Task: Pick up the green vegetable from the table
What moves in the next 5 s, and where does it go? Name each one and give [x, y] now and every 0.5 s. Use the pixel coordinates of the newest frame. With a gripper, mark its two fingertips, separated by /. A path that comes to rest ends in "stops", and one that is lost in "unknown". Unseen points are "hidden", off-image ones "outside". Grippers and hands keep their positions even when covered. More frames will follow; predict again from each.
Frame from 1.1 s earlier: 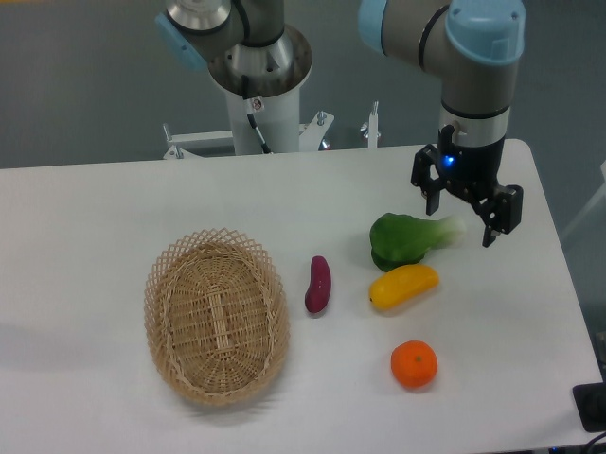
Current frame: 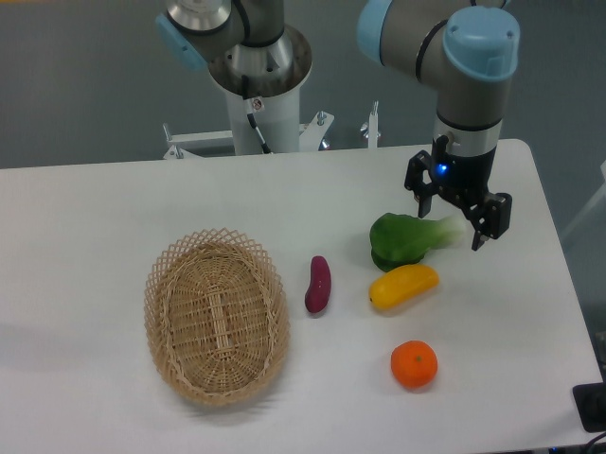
green bok choy: [411, 238] [411, 238] [411, 238] [411, 238] [411, 238] [411, 238] [410, 238] [411, 239] [420, 237] [417, 240] [404, 249]
gripper: [475, 245]/[426, 216] [475, 243]/[437, 207] [489, 239]/[467, 197] [473, 243]/[453, 204] [466, 238]/[445, 200] [460, 242]/[439, 204] [457, 241]/[442, 215] [458, 237]/[447, 219] [464, 232]/[454, 216] [483, 217]/[473, 203] [471, 228]/[458, 214]

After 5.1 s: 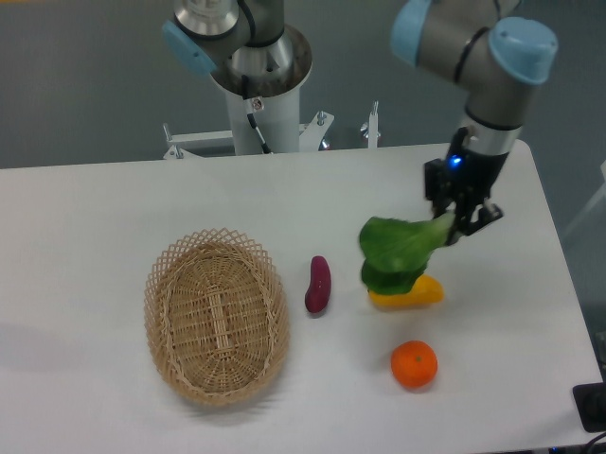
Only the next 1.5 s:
green bok choy: [401, 251] [375, 266] [349, 282] [334, 290]
gripper: [453, 243]/[438, 229] [401, 263]/[383, 250] [390, 271]/[371, 258] [386, 274]/[367, 260]

